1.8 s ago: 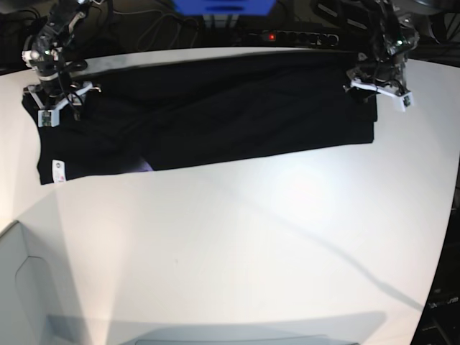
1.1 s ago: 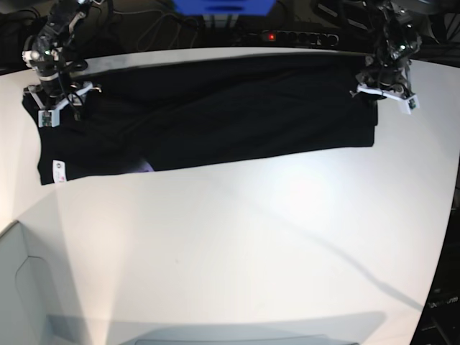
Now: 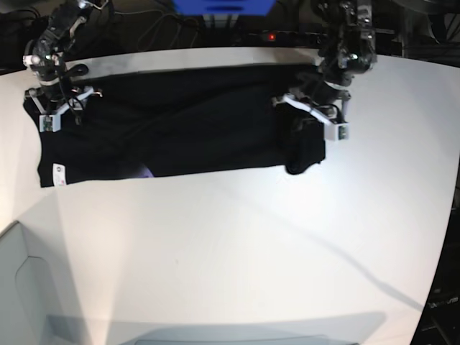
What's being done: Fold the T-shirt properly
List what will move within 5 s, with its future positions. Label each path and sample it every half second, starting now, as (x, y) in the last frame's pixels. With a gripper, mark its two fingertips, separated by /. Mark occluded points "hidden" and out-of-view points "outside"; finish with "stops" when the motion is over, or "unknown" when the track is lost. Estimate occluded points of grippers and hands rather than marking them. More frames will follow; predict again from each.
black T-shirt: (178, 124) (166, 126) (155, 129) (151, 130) (151, 130) (152, 130) (154, 129) (154, 129) (154, 129) (158, 129) (172, 130)
robot's left gripper: (296, 125)/(294, 126) (206, 137)/(204, 136) (161, 145)/(159, 144) (168, 155)/(152, 150) (215, 146)/(198, 141) (165, 126)/(151, 117) (216, 153)/(200, 145) (289, 147)/(273, 144) (292, 143)/(277, 141) (288, 145)/(272, 143) (287, 144)/(272, 143)
robot's right gripper: (86, 120)/(68, 120) (90, 123)/(72, 124) (90, 125)/(72, 126) (90, 126)/(72, 126) (90, 126)/(72, 126) (90, 126)/(72, 127) (71, 137)/(48, 136) (54, 155)/(33, 151) (59, 145)/(39, 141) (70, 140)/(57, 139) (62, 136)/(59, 136)

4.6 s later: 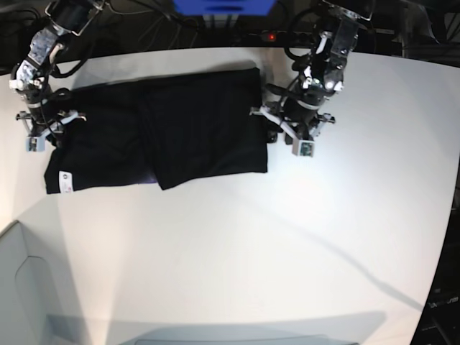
black T-shirt: (160, 129) (175, 130) (191, 130) (207, 131) (211, 130) stops
robot's left gripper: (287, 145)/(272, 143) (287, 144)/(271, 143) (287, 145)/(272, 144) (289, 148)/(274, 147) (289, 148)/(274, 146) (339, 144)/(324, 146) (403, 132)/(389, 138) (404, 132)/(391, 138) (412, 126)/(399, 132) (394, 136)/(380, 142) (275, 144)/(251, 147)
robot's right gripper: (69, 140)/(63, 140) (64, 137)/(60, 137) (138, 154)/(135, 156) (235, 130)/(232, 132) (248, 131)/(245, 133) (251, 127)/(236, 140) (228, 122)/(209, 136) (276, 62)/(265, 83) (261, 89)/(248, 109) (266, 75)/(255, 96) (190, 130)/(171, 145)

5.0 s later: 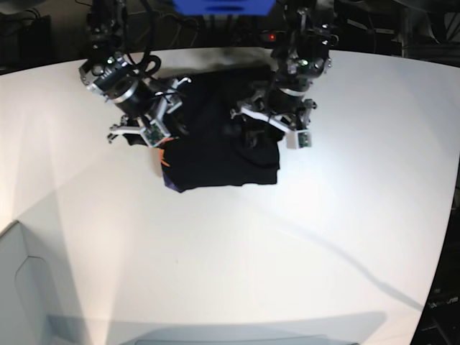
black T-shirt: (214, 129) (214, 129) (215, 128) (220, 126) (225, 122) (227, 120) (231, 119) (234, 118) (246, 116) stops
robot's left gripper: (275, 144)/(251, 147) (268, 146)/(244, 150) (254, 148)/(253, 148) (274, 138)/(273, 138) (273, 125)/(272, 126) (273, 120)/(272, 120) (283, 115)/(283, 115) (285, 113)/(285, 113) (299, 107)/(280, 112) (305, 89)/(281, 96) (317, 86)/(293, 94)
robot's right gripper: (190, 130)/(171, 145) (176, 128)/(157, 141) (177, 128)/(157, 141) (177, 128)/(157, 141) (187, 148)/(167, 161) (212, 170)/(211, 171) (212, 167)/(211, 168) (212, 176)/(211, 176) (201, 191)/(200, 191) stops

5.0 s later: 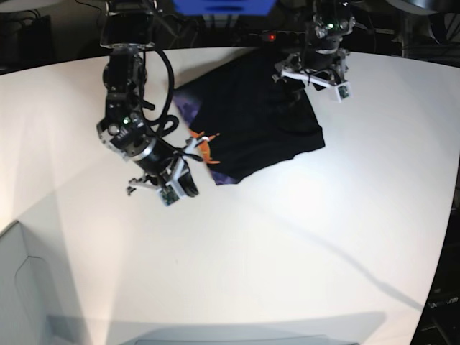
black T-shirt: (249, 116) (252, 121) (221, 145) (173, 129) (145, 121) (146, 123) (146, 123) (147, 123) stops
robot's left gripper: (317, 86)/(293, 94) (306, 103)/(297, 107) (272, 158)/(268, 157) (180, 176)/(179, 173) (151, 184)/(150, 167) (169, 225)/(157, 206) (317, 182)/(299, 184) (367, 113)/(351, 118) (392, 84)/(381, 88) (391, 81)/(380, 85) (391, 79)/(381, 84)
robot's right gripper: (197, 192)/(196, 192) (184, 193)/(183, 194) (122, 197)/(121, 197) (47, 184)/(46, 183) (46, 162)/(45, 162) (44, 164)/(43, 163) (75, 140)/(64, 140) (72, 113)/(61, 113) (83, 99)/(72, 99) (88, 91)/(77, 91) (98, 85)/(87, 86)

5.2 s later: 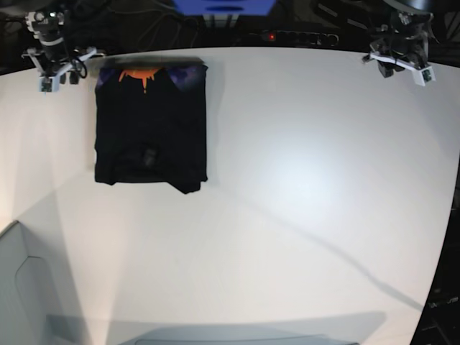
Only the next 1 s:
robot's left gripper: (397, 71)/(386, 75) (366, 5)/(366, 5) (316, 1)/(316, 1)
robot's right gripper: (79, 83)/(68, 82) (85, 14)/(84, 14) (159, 8)/(159, 8)

